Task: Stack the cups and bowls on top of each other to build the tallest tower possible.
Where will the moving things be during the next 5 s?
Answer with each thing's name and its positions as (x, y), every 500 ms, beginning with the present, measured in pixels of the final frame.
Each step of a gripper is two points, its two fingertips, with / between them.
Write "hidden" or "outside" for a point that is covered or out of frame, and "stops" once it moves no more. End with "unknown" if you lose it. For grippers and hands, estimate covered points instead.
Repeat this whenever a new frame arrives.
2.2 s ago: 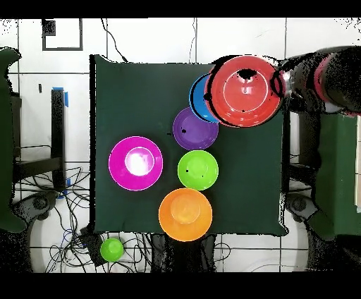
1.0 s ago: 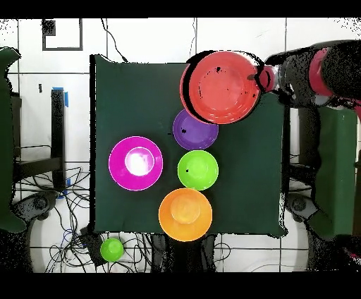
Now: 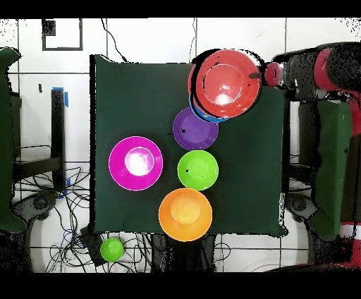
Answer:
red bowl: (225, 83) (229, 85) (229, 86) (233, 80) (237, 74) (238, 70) (233, 62) (226, 55) (223, 57) (218, 58) (217, 56)
gripper: (254, 74)/(254, 74) (257, 77)/(257, 77) (257, 77)/(257, 77) (260, 72)/(260, 72) (266, 64)/(266, 64) (267, 62)/(267, 62) (262, 52)/(262, 52) (257, 44)/(257, 44) (254, 46)/(254, 46) (249, 48)/(249, 48) (248, 47)/(248, 47)

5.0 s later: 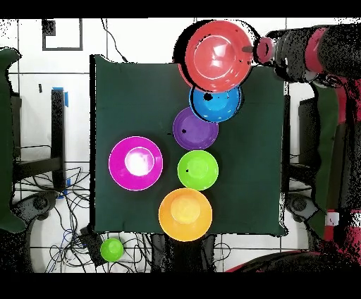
red bowl: (217, 56) (215, 58) (214, 62) (214, 65) (214, 67) (216, 70) (217, 73) (219, 75) (221, 76) (223, 77) (224, 78)
gripper: (248, 47)/(248, 47) (245, 49)/(245, 49) (242, 54)/(242, 54) (241, 58)/(241, 58) (242, 58)/(242, 58) (244, 62)/(244, 62) (244, 67)/(244, 67) (245, 68)/(245, 68) (248, 68)/(248, 68) (251, 71)/(251, 71) (251, 71)/(251, 71)

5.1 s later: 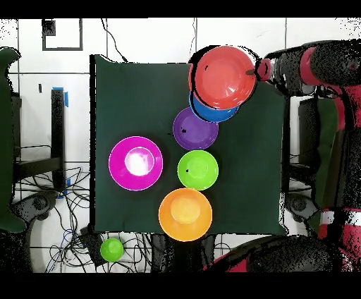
red bowl: (224, 78) (224, 76) (223, 76) (222, 76) (221, 78) (219, 80) stops
gripper: (251, 71)/(251, 71) (252, 70)/(252, 70) (253, 68)/(253, 68) (251, 68)/(251, 68) (249, 71)/(249, 71) (246, 73)/(246, 73) stops

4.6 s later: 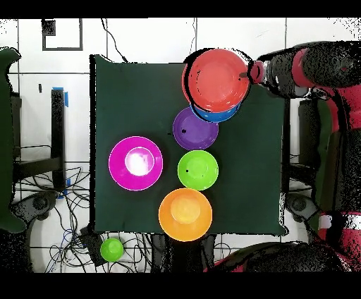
red bowl: (217, 81) (217, 81) (214, 88) stops
gripper: (245, 74)/(245, 74) (245, 74)/(245, 74) (239, 73)/(250, 74) (239, 73)/(250, 74) (239, 73)/(250, 74) (245, 73)/(256, 73) (247, 76)/(260, 75) (239, 77)/(253, 78) (235, 79)/(249, 81) (233, 83)/(247, 85) (220, 86)/(234, 88)

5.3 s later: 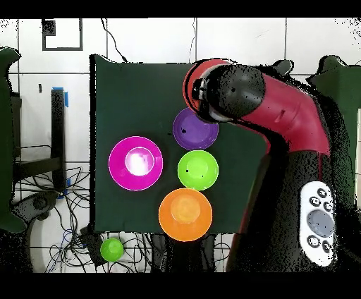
gripper: (206, 90)/(221, 93) (192, 96)/(206, 101) (196, 105)/(210, 111) (199, 112)/(212, 118) (194, 121)/(205, 127) (189, 129)/(199, 135) (188, 134)/(197, 140) (188, 136)/(197, 142) (183, 136)/(192, 142) (181, 136)/(189, 142) (176, 133)/(184, 140)

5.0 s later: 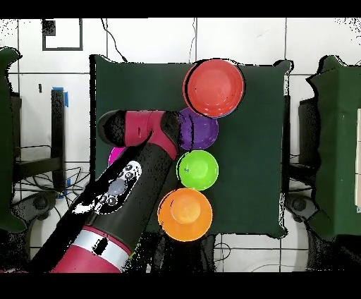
gripper: (176, 133)/(184, 140) (172, 132)/(180, 139) (173, 132)/(181, 138) (170, 129)/(179, 135) (168, 131)/(176, 137) (165, 130)/(173, 136) (166, 131)/(174, 137) (166, 133)/(173, 139) (165, 135)/(172, 141) (165, 134)/(172, 140) (162, 128)/(169, 134)

